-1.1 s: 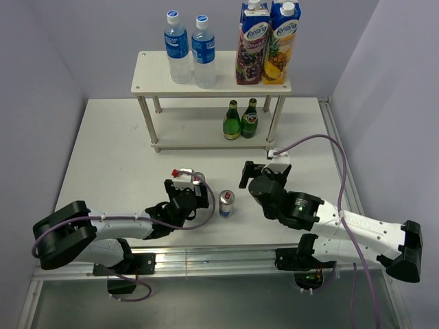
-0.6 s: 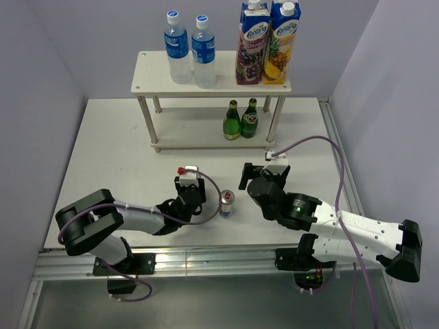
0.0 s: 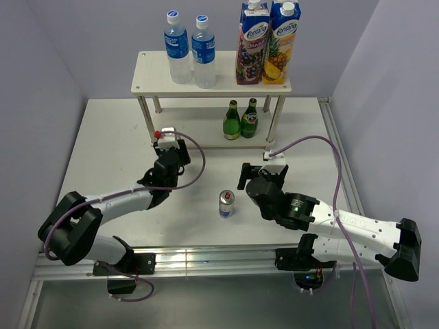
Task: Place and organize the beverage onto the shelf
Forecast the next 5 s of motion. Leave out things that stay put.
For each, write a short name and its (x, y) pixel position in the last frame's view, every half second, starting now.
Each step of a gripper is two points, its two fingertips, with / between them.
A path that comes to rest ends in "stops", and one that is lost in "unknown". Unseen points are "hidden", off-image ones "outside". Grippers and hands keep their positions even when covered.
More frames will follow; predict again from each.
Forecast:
robot's left gripper: (172, 146)/(185, 145) (162, 132)/(174, 130) (165, 124)/(177, 122) (162, 125)/(183, 123) (160, 126)/(183, 123) (176, 168)/(198, 171) (199, 201)/(214, 214) (215, 203)/(234, 214) (225, 193)/(238, 198) (195, 153)/(209, 155) (179, 122)/(192, 122)

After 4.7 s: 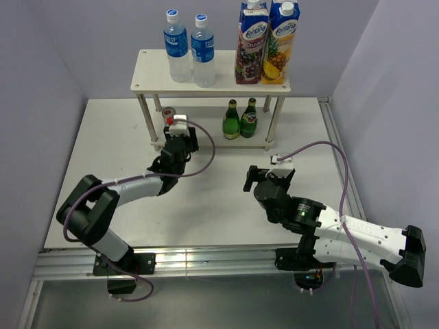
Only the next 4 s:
robot's left gripper: (182, 132)/(195, 132) (180, 121)/(192, 121) (179, 118)/(196, 117) (180, 116)/(199, 116) (176, 122)/(197, 122) (164, 141)/(190, 140) (132, 126)/(162, 124) (136, 134)/(165, 135) (136, 135)/(165, 136)
robot's right gripper: (249, 172)/(272, 173) (247, 171)/(271, 173) (246, 171)/(270, 172) (247, 171)/(271, 172) (252, 173)/(275, 176) (252, 167)/(276, 168) (282, 129)/(309, 131) (280, 131)/(308, 132) (278, 130)/(306, 131)

